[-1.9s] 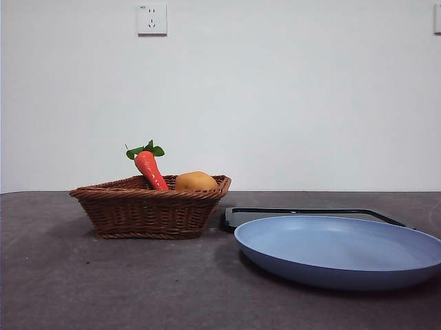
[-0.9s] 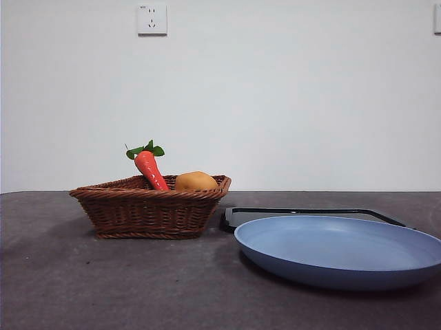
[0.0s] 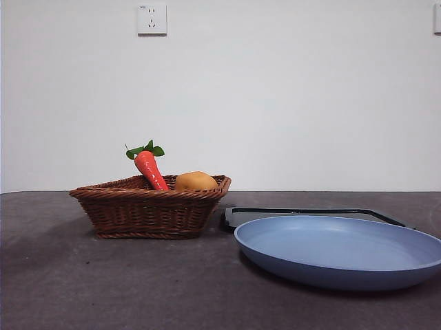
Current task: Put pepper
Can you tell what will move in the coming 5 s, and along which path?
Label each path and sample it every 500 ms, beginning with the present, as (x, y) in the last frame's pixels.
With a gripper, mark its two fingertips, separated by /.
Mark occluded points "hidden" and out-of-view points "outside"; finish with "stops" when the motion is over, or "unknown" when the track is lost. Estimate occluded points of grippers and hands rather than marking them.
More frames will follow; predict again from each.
blue plate: (340, 252) (340, 252) (340, 252) (340, 252) (342, 231) (355, 128) (362, 94) (364, 87) (364, 87) (362, 108) (341, 157)
green pepper: hidden hidden hidden hidden hidden hidden hidden hidden hidden (186, 133) (245, 137)
left gripper: outside outside outside outside outside (80, 101)/(116, 86) (125, 179)/(155, 174) (139, 207)/(163, 205) (144, 210)/(157, 208) (160, 159)/(175, 159) (223, 140)/(244, 141)
right gripper: outside outside (400, 188)/(439, 204) (406, 239)/(438, 249) (412, 223)/(420, 229) (424, 124)/(431, 129) outside outside outside (435, 109)/(440, 115) (413, 152)/(419, 156)

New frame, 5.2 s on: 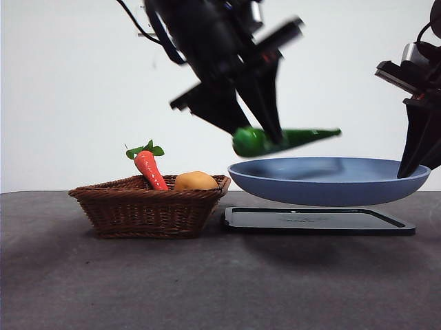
blue plate: (329, 181) (327, 179) (325, 175) (315, 169) (311, 208) (316, 210) stops
green pepper: (280, 140) (303, 165) (303, 164) (303, 162) (302, 202) (308, 204) stops
left gripper: (256, 142)/(280, 144) (267, 171)/(296, 173) (255, 109)/(285, 97) outside outside outside outside outside outside outside outside
right gripper: (400, 177)/(407, 181) (397, 175)/(404, 178) (396, 172)/(403, 175) (375, 167)/(380, 171) (365, 208)/(371, 211) (364, 209)/(387, 217) outside outside outside outside outside

